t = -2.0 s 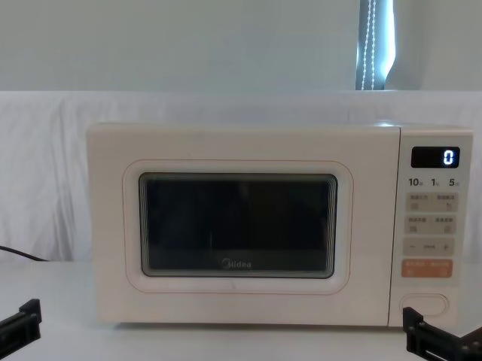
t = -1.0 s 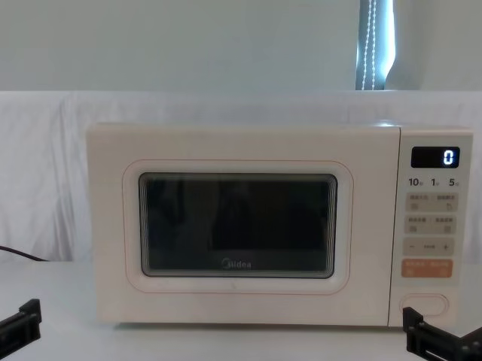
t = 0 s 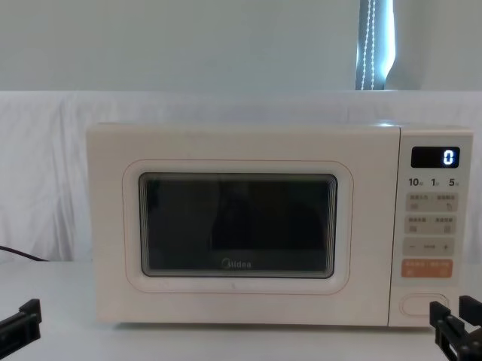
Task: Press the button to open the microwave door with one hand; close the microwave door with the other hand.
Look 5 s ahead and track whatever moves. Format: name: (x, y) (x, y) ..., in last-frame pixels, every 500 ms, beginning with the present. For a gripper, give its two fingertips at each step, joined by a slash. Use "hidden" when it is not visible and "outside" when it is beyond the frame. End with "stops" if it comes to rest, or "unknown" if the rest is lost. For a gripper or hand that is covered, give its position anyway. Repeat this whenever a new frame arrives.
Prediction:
right gripper: (435, 311)/(464, 305) (449, 311)/(459, 309) (453, 307)/(462, 306) (446, 303)/(455, 301) (436, 297)/(446, 295) (433, 309)/(442, 307) (431, 316)/(440, 314) (428, 315)/(437, 313) (424, 312)/(433, 310) (419, 309)/(428, 307) (423, 308)/(432, 305)

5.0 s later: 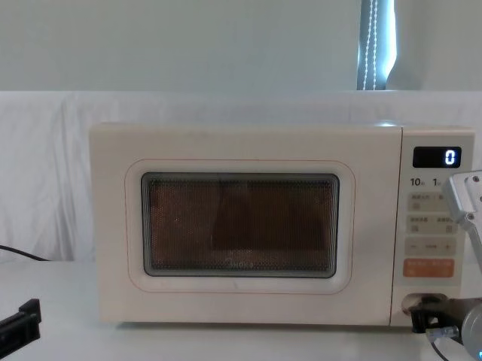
cream microwave door: (244, 225) (243, 226) (242, 241) (206, 252) (156, 255) (139, 254) stops
right gripper: (423, 308)/(432, 305) (426, 309)/(435, 307) (423, 308)/(432, 306) (423, 308)/(432, 305) (421, 309)/(430, 307) (420, 306)/(429, 304) (433, 310)/(443, 308) (478, 305)/(480, 302) (470, 305)/(480, 300) (461, 305)/(480, 298) (455, 306)/(480, 296)

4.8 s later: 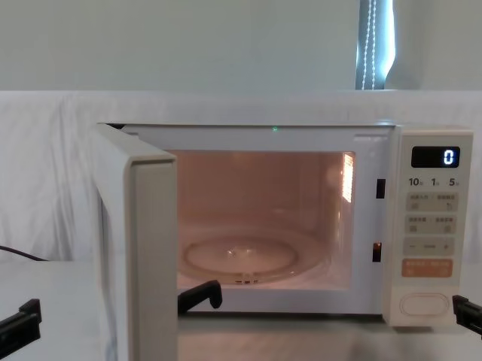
left gripper: (0, 297)/(36, 309) (0, 297)/(36, 309) (0, 297)/(36, 309) (0, 297)/(36, 309) (0, 298)/(27, 308) (0, 302)/(9, 309) outside (0, 290)/(0, 292) (8, 259)/(10, 261) (21, 208)/(26, 210) (72, 199)/(77, 201)
right gripper: (456, 305)/(480, 296) (452, 306)/(480, 296) (448, 307)/(480, 296) stops

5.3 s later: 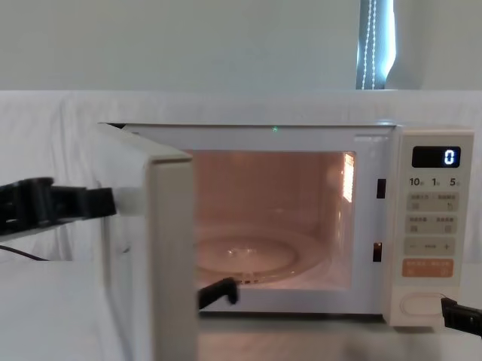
cream microwave door: (148, 255) (197, 254) (228, 251) (239, 247) (245, 242) (248, 237) (248, 233) (247, 229) (246, 227) stops
left gripper: (108, 200)/(113, 202) (172, 185)/(177, 186) (211, 179)/(216, 181) (233, 173)/(238, 175) (241, 166)/(248, 168) (244, 165)/(252, 167) (251, 159)/(259, 162) (259, 152)/(268, 154) stops

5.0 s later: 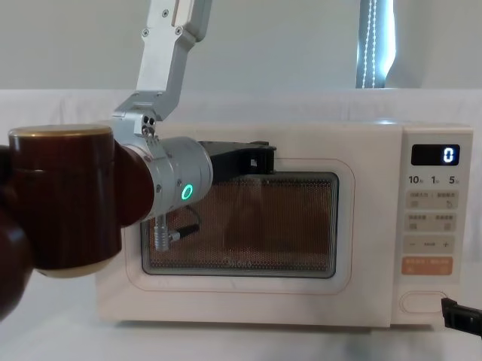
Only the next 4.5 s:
left gripper: (261, 150)/(270, 153) (261, 150)/(270, 153) (260, 149)/(270, 151) (246, 147)/(256, 149) (183, 171)/(194, 174) (117, 205)/(130, 209) (52, 238)/(74, 243) (0, 265)/(30, 271) (0, 264)/(38, 271) (0, 263)/(46, 272)

